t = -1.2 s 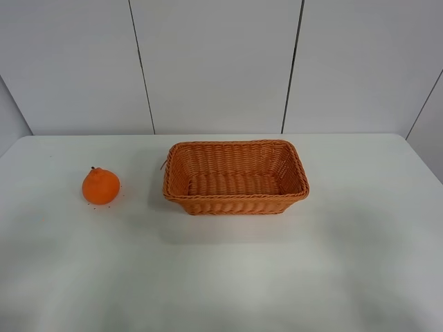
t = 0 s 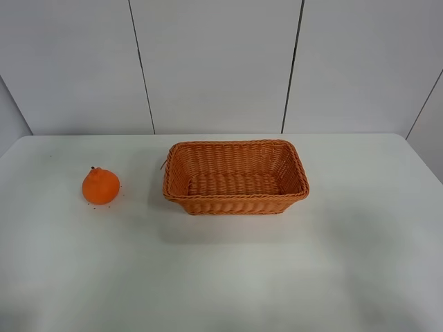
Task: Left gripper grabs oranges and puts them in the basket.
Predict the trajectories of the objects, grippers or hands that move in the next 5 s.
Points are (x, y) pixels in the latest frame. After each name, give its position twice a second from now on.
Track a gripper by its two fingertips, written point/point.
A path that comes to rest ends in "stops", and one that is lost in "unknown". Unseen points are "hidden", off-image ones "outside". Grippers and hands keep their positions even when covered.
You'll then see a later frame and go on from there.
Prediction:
orange: (101, 186) (101, 186) (101, 186) (101, 186) (100, 187) (99, 186) (92, 153) (98, 115) (169, 127) (213, 157) (221, 176)
left gripper: outside (21, 124)/(67, 120) (59, 149)/(97, 146) (76, 173)/(111, 170) (83, 184)/(114, 183) (89, 184)/(109, 186) (83, 149)/(94, 153) (87, 111)/(99, 114) (158, 123)/(168, 128) (204, 152)/(213, 158) (209, 170)/(229, 177)

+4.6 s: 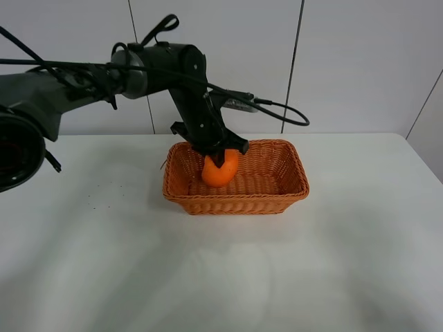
orange: (220, 167) (222, 179) (233, 181) stops
left gripper: (211, 161)/(220, 167) (208, 173)/(232, 181) (203, 154)/(235, 166) (185, 121)/(219, 131) (125, 119)/(158, 123) (79, 120)/(113, 118) outside outside outside outside outside

